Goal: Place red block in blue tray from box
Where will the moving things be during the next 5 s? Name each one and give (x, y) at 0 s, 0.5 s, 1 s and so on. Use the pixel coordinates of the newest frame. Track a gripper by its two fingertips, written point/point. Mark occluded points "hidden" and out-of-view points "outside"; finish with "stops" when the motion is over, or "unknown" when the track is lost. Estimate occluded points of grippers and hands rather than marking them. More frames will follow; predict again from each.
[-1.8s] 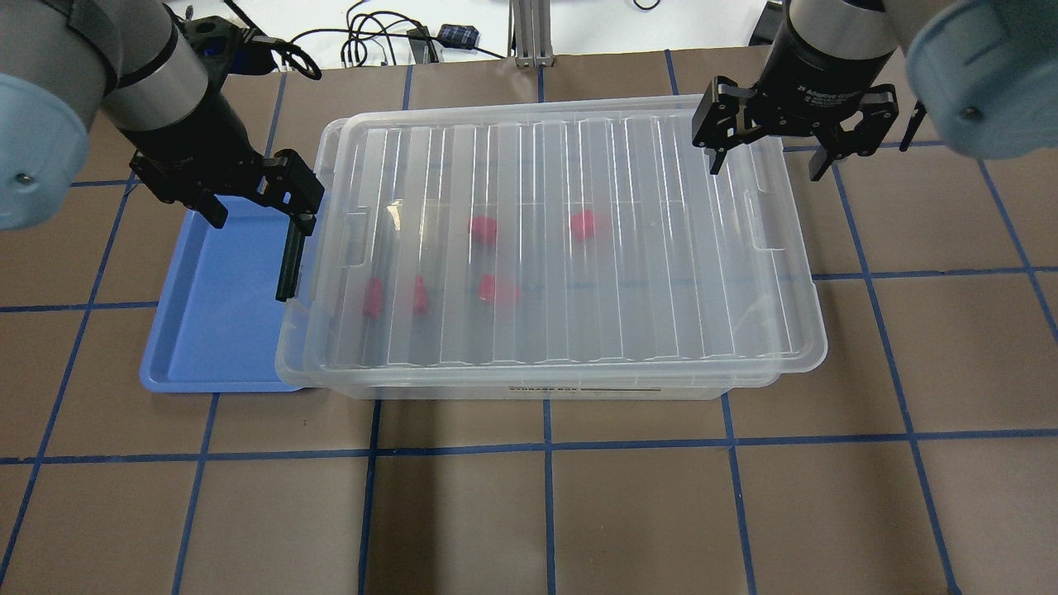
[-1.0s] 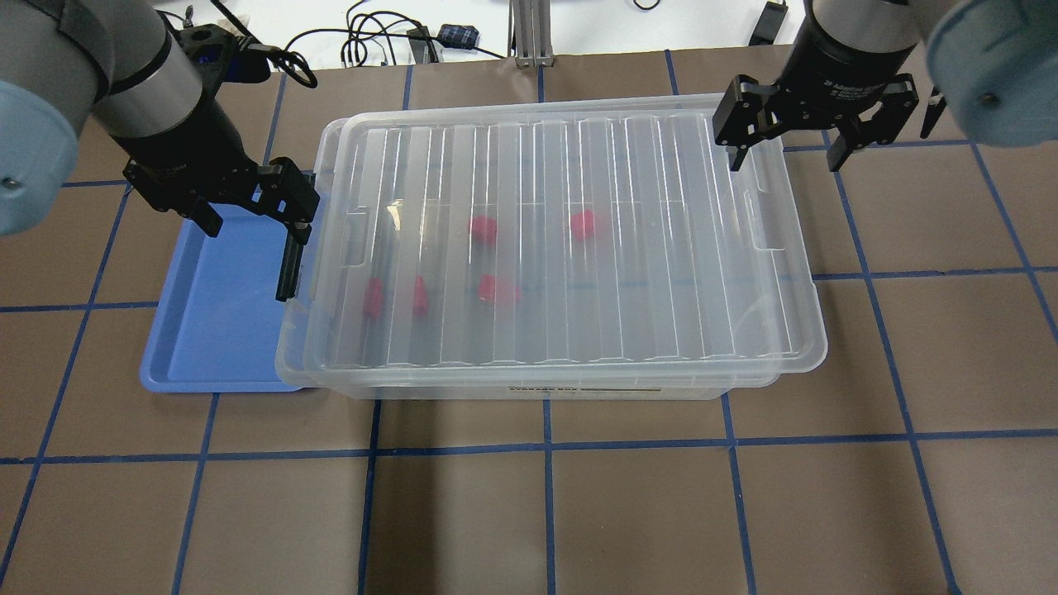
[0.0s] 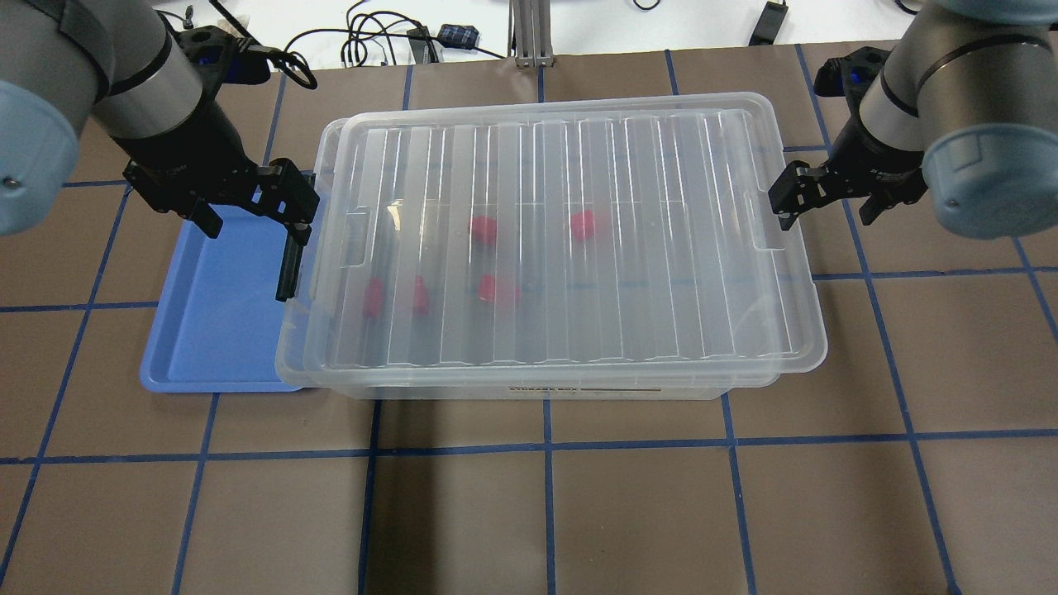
clear plastic box lid: (559, 235) (559, 235) (565, 235) (597, 234) (644, 232) (676, 231) (702, 231) (727, 231) (751, 231) stops
robot's left gripper: (222, 232)/(304, 237) (222, 232)/(303, 237) (224, 233)/(304, 238) (225, 231)/(304, 237) (224, 231)/(304, 236) (217, 230)/(296, 232) (244, 232)/(320, 234) (301, 249)/(372, 251) (344, 273)/(397, 273) (357, 281)/(409, 283) (374, 290)/(423, 290)
robot's right gripper: (786, 222)/(861, 218) (778, 221)/(850, 216) (780, 218)/(851, 213) (815, 216)/(886, 210) (858, 213)/(928, 203) (897, 214)/(966, 202) (933, 213)/(1004, 200) (946, 214)/(1018, 202) (964, 217)/(1037, 206) (972, 214)/(1046, 202) (1001, 181)/outside

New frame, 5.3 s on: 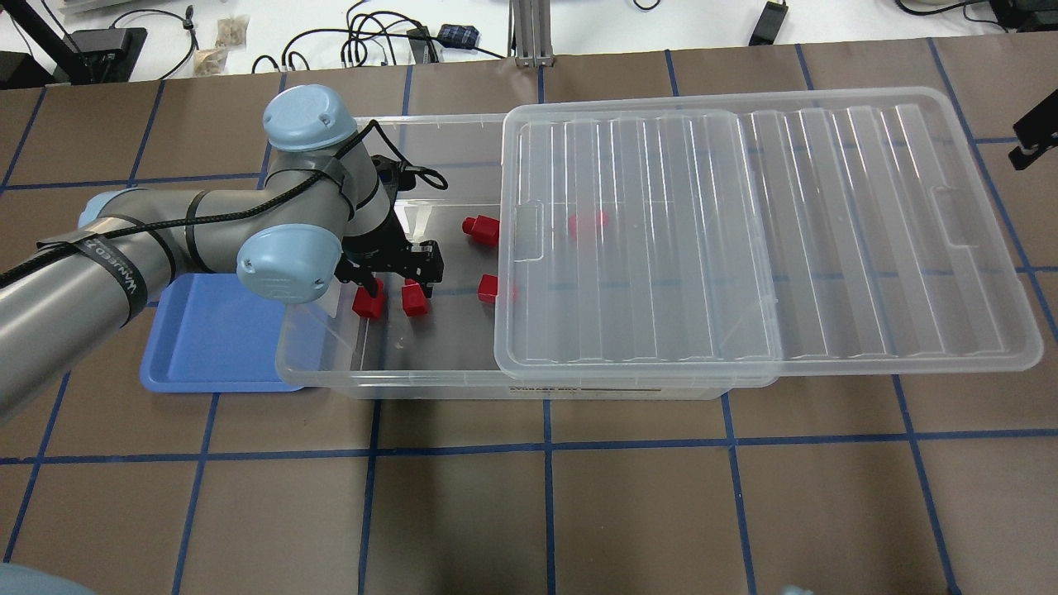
red block: (415, 296) (415, 296) (415, 296) (415, 296) (412, 297) (399, 271) (332, 248) (246, 228) (160, 207) (192, 243) (221, 276)
robot's left gripper: (379, 293)/(428, 292) (385, 298)/(432, 297) (388, 304)/(434, 303) (394, 309)/(437, 308) (410, 313)/(426, 312) (399, 292)/(416, 291) (367, 223)/(386, 221) (249, 177)/(269, 175) (151, 221)/(169, 219) (190, 267)/(205, 267) (211, 290)/(226, 290)
robot's right gripper: (1017, 162)/outside (938, 139)/(1033, 137) (801, 144)/(897, 150) (769, 150)/(864, 157) stops

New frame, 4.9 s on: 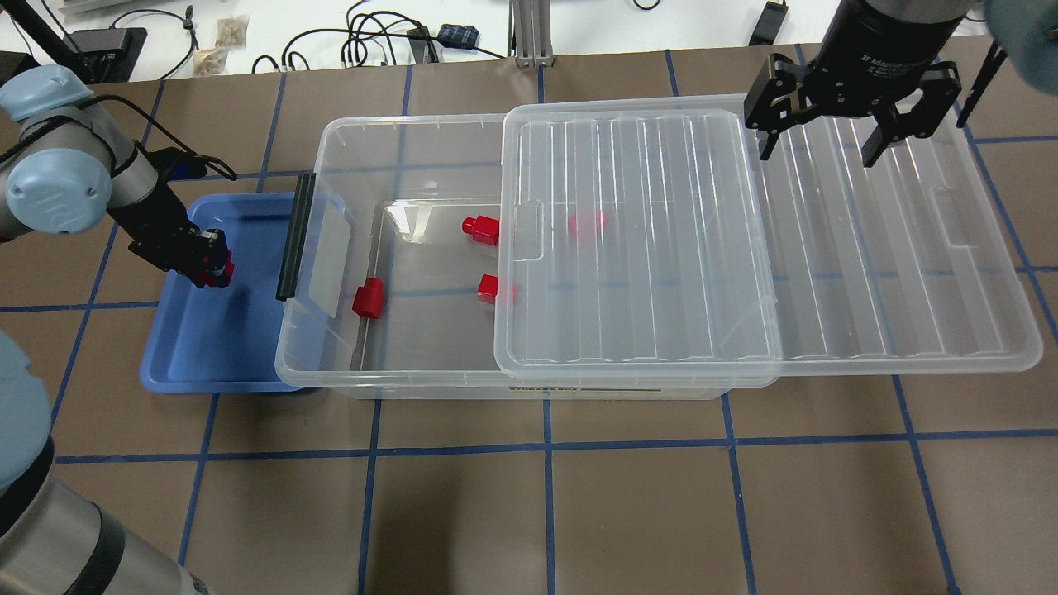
red block: (217, 269) (230, 288) stops
robot's left gripper: (207, 285)/(222, 285) (213, 295)/(231, 295) (174, 264)/(225, 265) (118, 205)/(183, 203) (100, 172)/(178, 173) (168, 175)/(249, 178) (205, 205)/(285, 210) stops
robot's right gripper: (766, 153)/(861, 160) (766, 153)/(860, 160) (766, 153)/(860, 160) (765, 152)/(859, 159) (764, 152)/(859, 159) (764, 152)/(859, 159) (765, 152)/(859, 159) (764, 153)/(859, 160) (765, 153)/(859, 160) (805, 150)/(898, 150) (961, 163)/(1052, 159)

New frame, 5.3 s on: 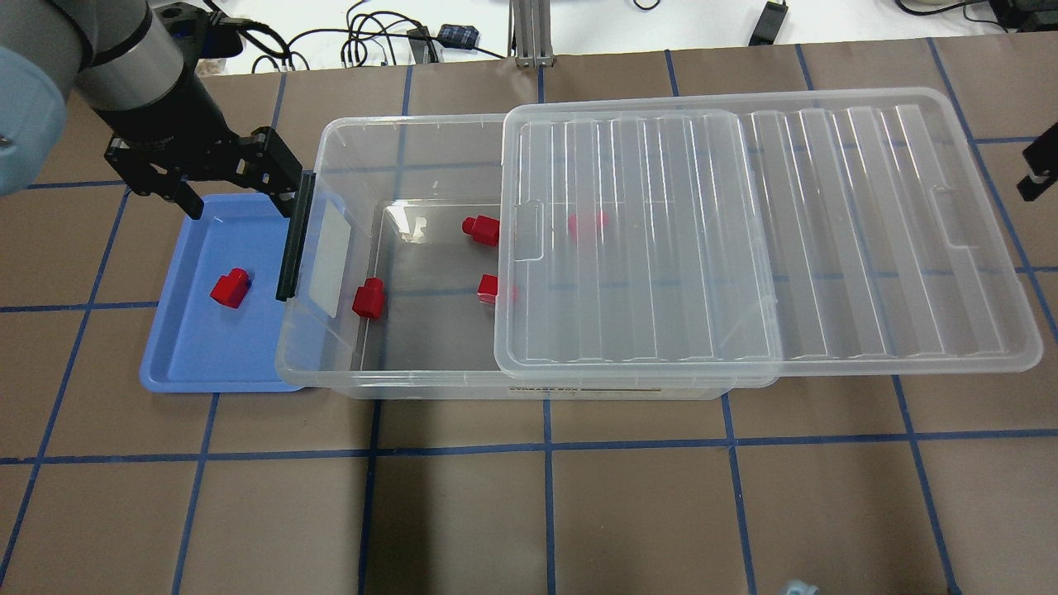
clear plastic box lid: (757, 230) (757, 230) (751, 230) (732, 230) (712, 230) (680, 230) (639, 232) (608, 233) (573, 235) (541, 236) (539, 236)
robot's right gripper: (1024, 192)/outside (1048, 246)/outside (1028, 253)/outside (1004, 245)/outside (970, 237)/(1041, 237) (921, 229)/(989, 227) (882, 225)/(951, 224) (849, 221)/(918, 223) (807, 220)/(876, 222) (782, 221)/(851, 222) (788, 206)/(858, 206)

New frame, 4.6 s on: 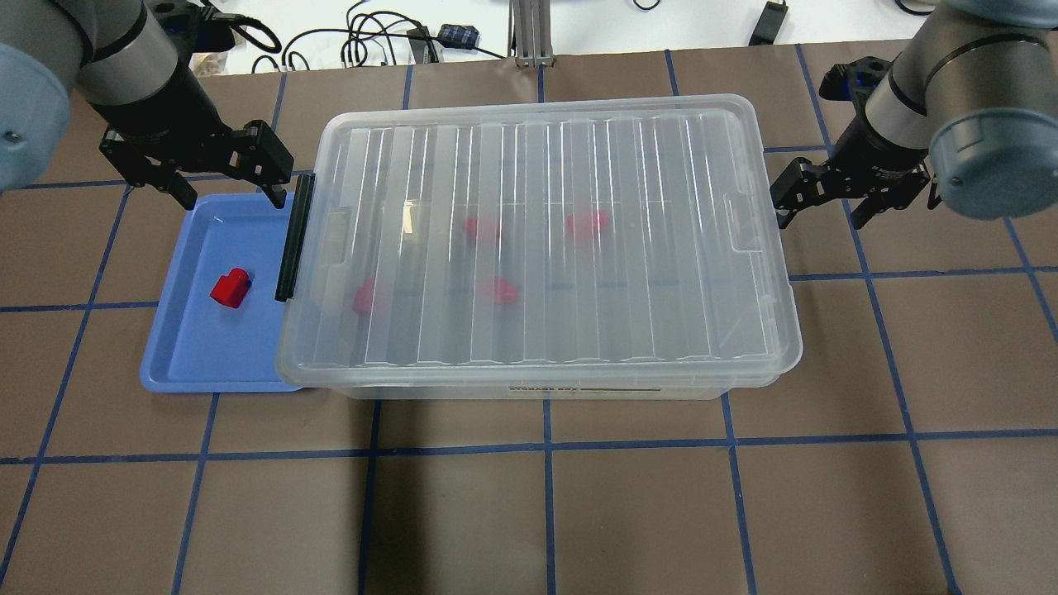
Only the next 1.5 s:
robot's right gripper: (781, 220)/(851, 221) (791, 202)/(862, 202) (821, 169)/(904, 169) (797, 154)/(889, 162)

